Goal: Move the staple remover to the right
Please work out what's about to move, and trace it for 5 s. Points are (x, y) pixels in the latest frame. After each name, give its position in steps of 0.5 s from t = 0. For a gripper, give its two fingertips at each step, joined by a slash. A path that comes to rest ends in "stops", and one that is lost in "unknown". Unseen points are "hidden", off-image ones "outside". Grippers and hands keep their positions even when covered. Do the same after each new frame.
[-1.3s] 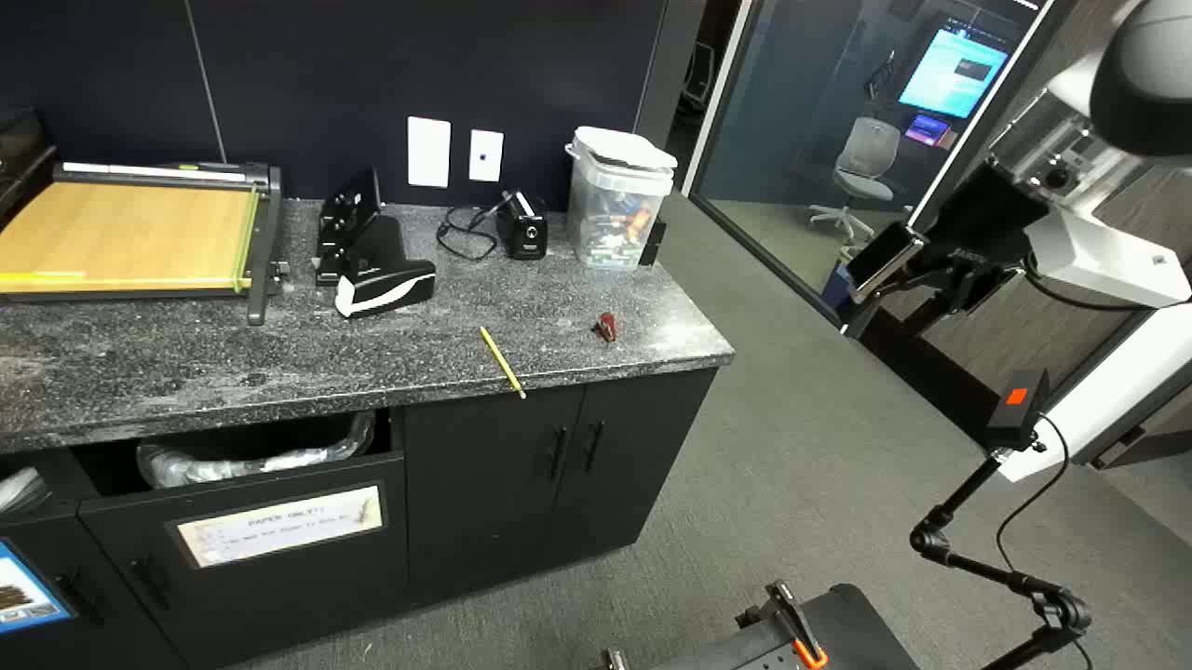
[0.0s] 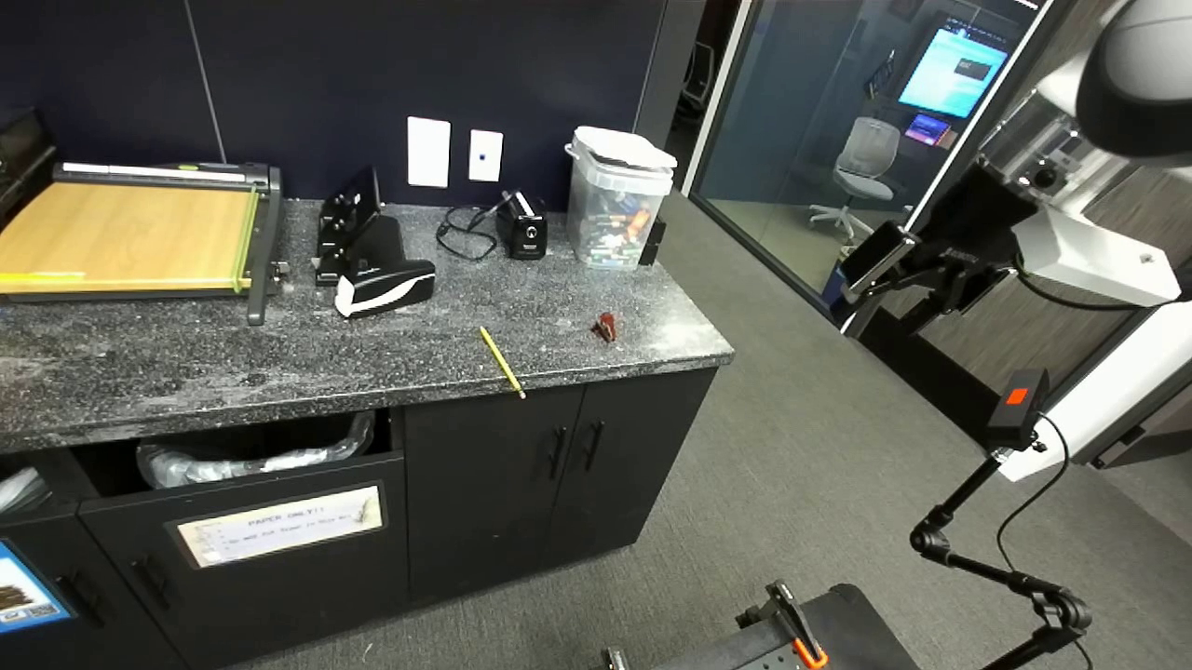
dark red staple remover: (605, 326) (605, 326) (605, 326) (605, 326) (605, 326) (605, 326) (605, 326) (605, 326) (605, 307) (640, 279) (658, 281)
gripper: (905, 328)/(841, 317) (804, 276)/(741, 264) (720, 252)/(664, 239) (673, 276)/(624, 263) (660, 312)/(614, 301) (648, 339)/(605, 329) (635, 347)/(603, 340) (610, 337)/(603, 335) (608, 310)/(601, 308) (642, 284)/(635, 281) (665, 285)/(659, 281)

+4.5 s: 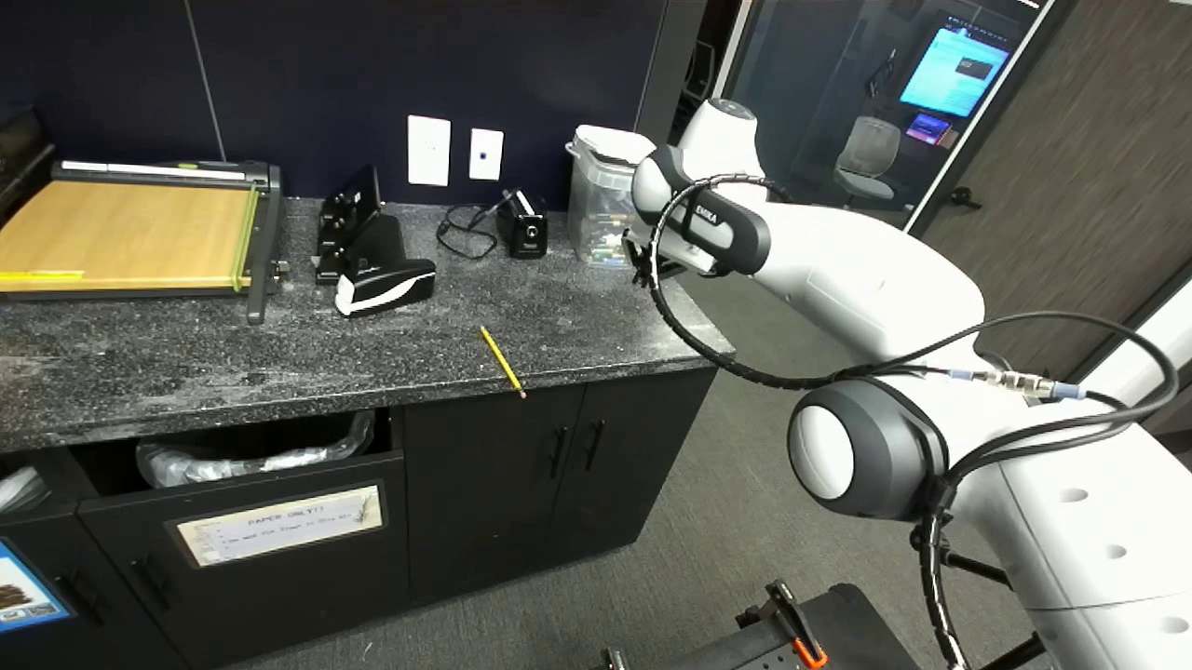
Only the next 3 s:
dark red staple remover: (643, 277) (659, 281) (677, 296) (695, 314) (699, 325) (701, 334) (702, 343)
gripper: (645, 283)/(638, 280) (665, 286)/(659, 282) (679, 298)/(673, 293) (696, 320)/(691, 315) (699, 344)/(694, 339) (702, 358)/(690, 345) (705, 362)/(677, 334)

